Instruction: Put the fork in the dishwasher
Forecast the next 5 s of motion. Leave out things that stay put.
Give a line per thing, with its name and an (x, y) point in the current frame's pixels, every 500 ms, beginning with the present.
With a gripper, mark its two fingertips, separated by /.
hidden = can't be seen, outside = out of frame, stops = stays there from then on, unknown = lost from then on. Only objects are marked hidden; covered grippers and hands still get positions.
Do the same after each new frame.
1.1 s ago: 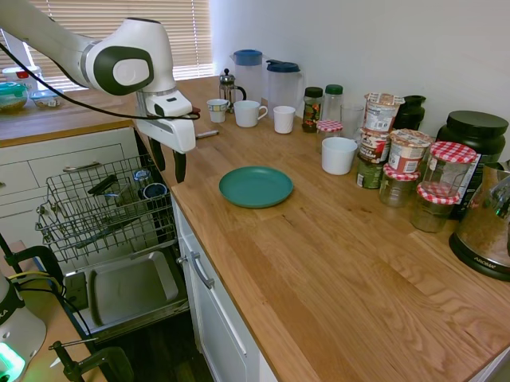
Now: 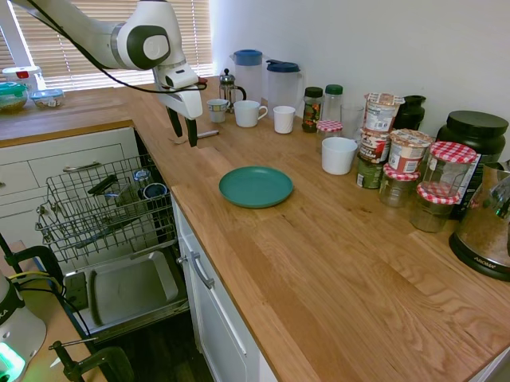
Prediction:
silver metal fork: (197, 137) (197, 137) (197, 137) (197, 137) (197, 137) (197, 137) (198, 137) (194, 128) (165, 122) (130, 138) (106, 146)
white robot gripper with black fingers: (180, 136)/(194, 146) (187, 130)/(199, 139) (191, 129)/(201, 138) (193, 133)/(203, 142) (192, 135)/(201, 142) (194, 138)/(198, 142) (195, 137)/(198, 139) (192, 129)/(194, 131) (165, 123)/(167, 124) (131, 138)/(133, 140) (107, 146)/(110, 148)

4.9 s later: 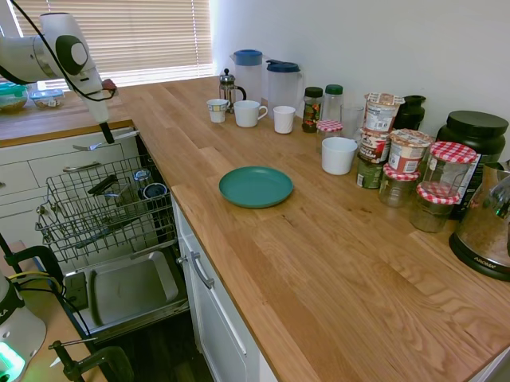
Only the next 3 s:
silver metal fork: (108, 142) (90, 176) (97, 202) (106, 216) (109, 221) (108, 225) (108, 229)
white robot gripper with black fingers: (110, 142)/(112, 143) (90, 177)/(92, 178) (94, 204)/(97, 205) (104, 218)/(106, 220) (106, 222)/(109, 224) (104, 214)/(107, 219) (102, 205)/(105, 213)

